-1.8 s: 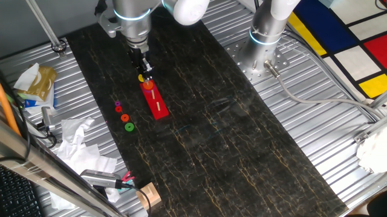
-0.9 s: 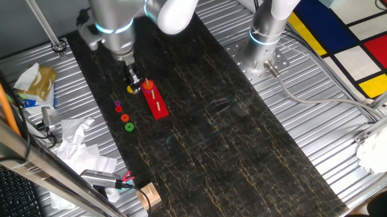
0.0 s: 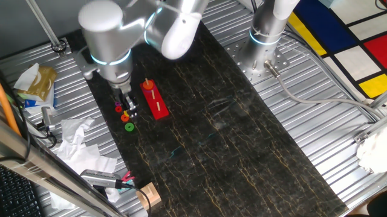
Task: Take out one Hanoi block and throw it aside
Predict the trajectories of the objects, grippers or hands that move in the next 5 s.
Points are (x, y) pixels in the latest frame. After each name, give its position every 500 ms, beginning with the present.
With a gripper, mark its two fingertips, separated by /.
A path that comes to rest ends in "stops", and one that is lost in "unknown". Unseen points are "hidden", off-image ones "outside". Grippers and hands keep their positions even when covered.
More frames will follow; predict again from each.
yellow ring disk: (128, 113) (125, 121) (125, 127) (126, 131) (127, 134) (127, 136) (129, 136) (130, 136) stops
gripper: (131, 115)/(127, 109) (128, 123)/(124, 117) (128, 130)/(124, 123) (129, 135)/(125, 129) (129, 137)/(125, 130) (129, 138)/(125, 132) (131, 139)/(127, 133) stops

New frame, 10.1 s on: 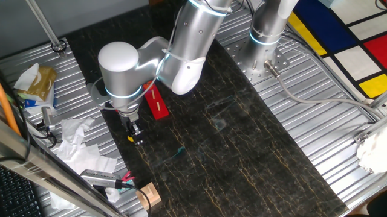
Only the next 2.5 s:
gripper: (137, 143)/(129, 131) (135, 142)/(130, 132) (133, 138)/(132, 136) (134, 136)/(134, 136) (138, 133)/(138, 133) (139, 128)/(139, 128)

